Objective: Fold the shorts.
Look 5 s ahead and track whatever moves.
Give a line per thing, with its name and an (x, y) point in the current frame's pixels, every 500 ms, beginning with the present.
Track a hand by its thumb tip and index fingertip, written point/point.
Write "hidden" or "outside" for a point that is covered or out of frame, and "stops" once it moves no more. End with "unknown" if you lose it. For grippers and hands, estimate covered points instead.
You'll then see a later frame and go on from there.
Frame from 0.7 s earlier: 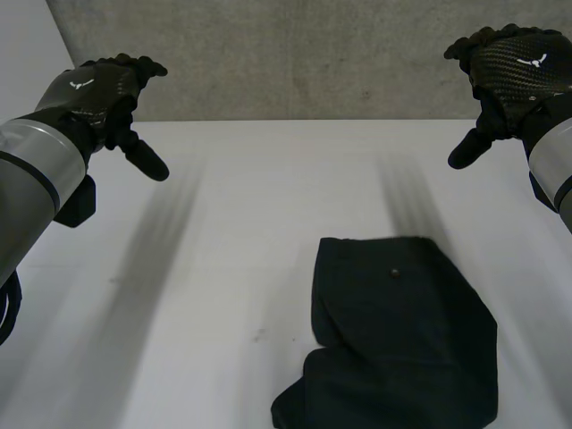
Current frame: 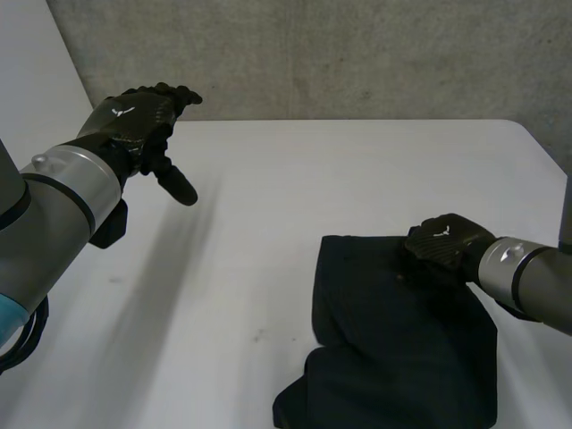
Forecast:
dark shorts: (398, 344) (379, 336) (345, 317) (303, 291) (260, 265) (243, 257) (244, 261) (246, 259) (251, 225) (257, 137) (271, 244)
left robot hand: (192, 200)/(199, 100) (169, 165)/(169, 57) (167, 151)/(167, 59) (180, 152)/(183, 90) (192, 152)/(198, 122) (184, 183)/(196, 161) (169, 226)/(185, 202) (174, 230)/(183, 216) (170, 198)/(176, 188) outside (157, 121)/(164, 107)
right robot hand: (413, 272)/(404, 254) (341, 108)/(330, 90) (318, 80)/(305, 61) (326, 142)/(313, 121) (334, 203)/(321, 182) (341, 229)/(329, 205) (347, 231)/(334, 204) (350, 225)/(328, 196) (338, 197)/(327, 180) outside (349, 141)/(335, 123)

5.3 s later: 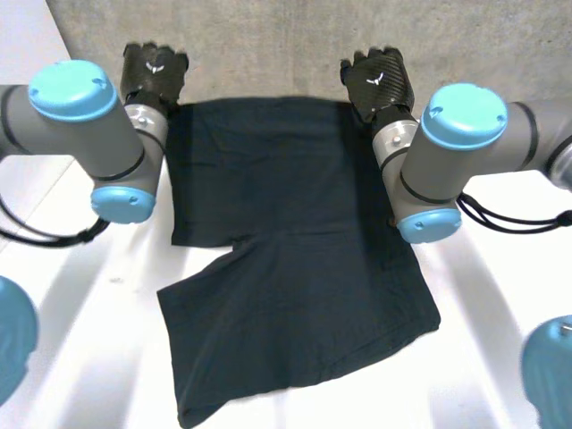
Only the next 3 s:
dark shorts: (288, 249) (289, 275) (287, 276) (288, 273) (296, 265) (304, 258) (309, 253)
left robot hand: (173, 109)/(184, 61) (189, 205)/(199, 126) (190, 355)/(206, 301) (195, 357)/(206, 332) (205, 290)/(214, 270) (215, 222)/(223, 207) (221, 181)/(229, 170)
right robot hand: (361, 125)/(344, 70) (399, 204)/(374, 132) (419, 312)/(391, 263) (410, 296)/(398, 272) (415, 265)/(402, 244) (419, 233)/(407, 215) (422, 214)/(409, 198)

